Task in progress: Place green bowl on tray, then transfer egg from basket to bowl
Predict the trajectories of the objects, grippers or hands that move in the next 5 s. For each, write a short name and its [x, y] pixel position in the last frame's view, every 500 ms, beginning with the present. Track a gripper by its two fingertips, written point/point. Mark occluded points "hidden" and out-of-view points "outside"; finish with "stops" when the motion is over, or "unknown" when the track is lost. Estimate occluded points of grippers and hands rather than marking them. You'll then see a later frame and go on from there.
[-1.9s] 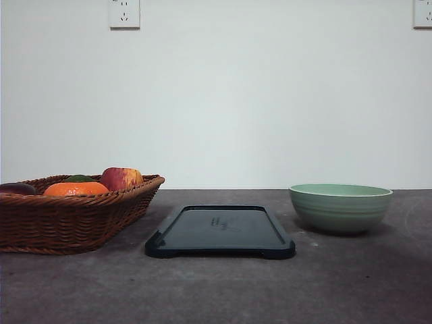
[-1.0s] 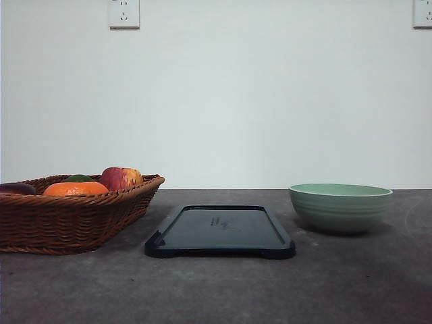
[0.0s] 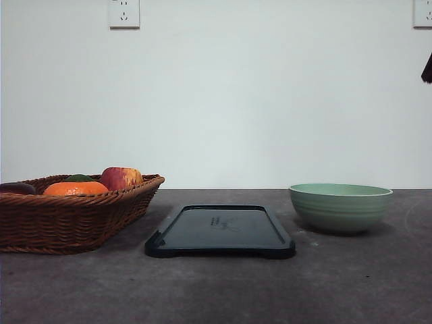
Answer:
green bowl: [341, 209] [341, 209] [341, 209] [341, 209] [341, 209] [339, 208] [315, 150] [253, 138] [231, 182] [223, 193] [221, 194]
robot's left gripper: outside [12, 79]/[12, 79] [2, 83]/[25, 71] [2, 83]/[25, 71] [3, 82]/[26, 71] [3, 82]/[26, 70] [7, 79]/[28, 67] stops
robot's right gripper: [422, 79]/[423, 79] [425, 120]/[426, 120] [406, 103]/outside [373, 117]/[397, 125] [366, 181]/[386, 185] [373, 208]/[373, 208] [358, 148]/[358, 148] [285, 140]/[285, 140] [262, 182]/[262, 182] [255, 194]/[255, 194] [252, 195]/[253, 195]

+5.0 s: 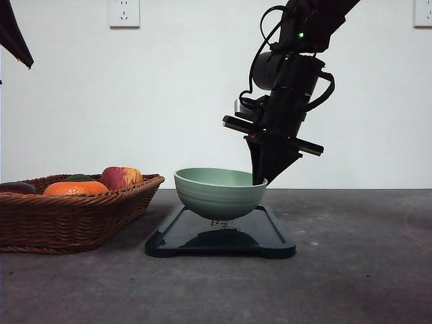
green bowl: [221, 194] [214, 204] stops
robot's left gripper: [7, 78]/[29, 67] [6, 79]/[28, 68] [6, 79]/[28, 68] [2, 83]/[25, 71] [10, 85]/[32, 73] [42, 105]/[64, 94] [63, 140]/[91, 132] [78, 176]/[104, 172] [74, 201]/[100, 200] [74, 208]/[99, 206] [76, 209]/[90, 209]
robot's right gripper: [252, 195]/[253, 195] [242, 203]/[259, 207] [245, 138]/[261, 142] [256, 121]/[272, 126] [318, 150]/[337, 155] [342, 85]/[360, 93] [347, 85]/[365, 94] stops

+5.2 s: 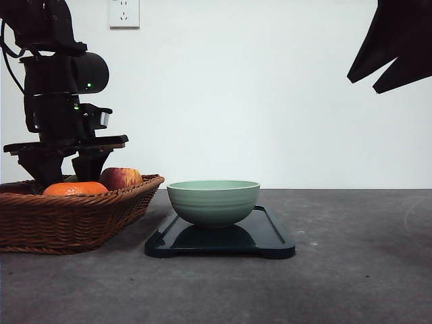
brown egg: hidden [70, 180] [136, 104] [177, 102] [211, 130] [215, 180] [213, 196] hidden hidden hidden hidden
robot's left gripper: [75, 210]/[88, 209] [74, 174]/[87, 173] [135, 95]/[146, 91] [201, 71]/[212, 65] [215, 133]/[226, 129] [219, 188]/[231, 187] [215, 201]/[227, 201] [214, 208]/[227, 209] [206, 210]/[229, 212] [209, 154]/[231, 153] [199, 98]/[222, 93]

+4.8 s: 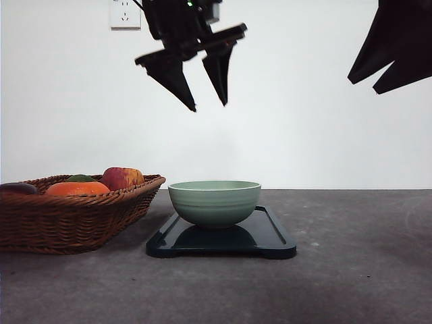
robot's left gripper: [203, 108]/[226, 104] [174, 95]/[198, 89] [80, 122]/[108, 113] [30, 120]/[33, 119] [30, 120]/[30, 120] outside outside outside stops
robot's right gripper: [348, 84]/[366, 92] [348, 86]/[366, 94] [348, 86]/[366, 94] [350, 89]/[352, 91] [349, 89]/[350, 90] [349, 89]/[350, 90] [349, 89]/[350, 90] [349, 89]/[350, 89] [349, 89]/[349, 89] [368, 78]/[369, 79] outside

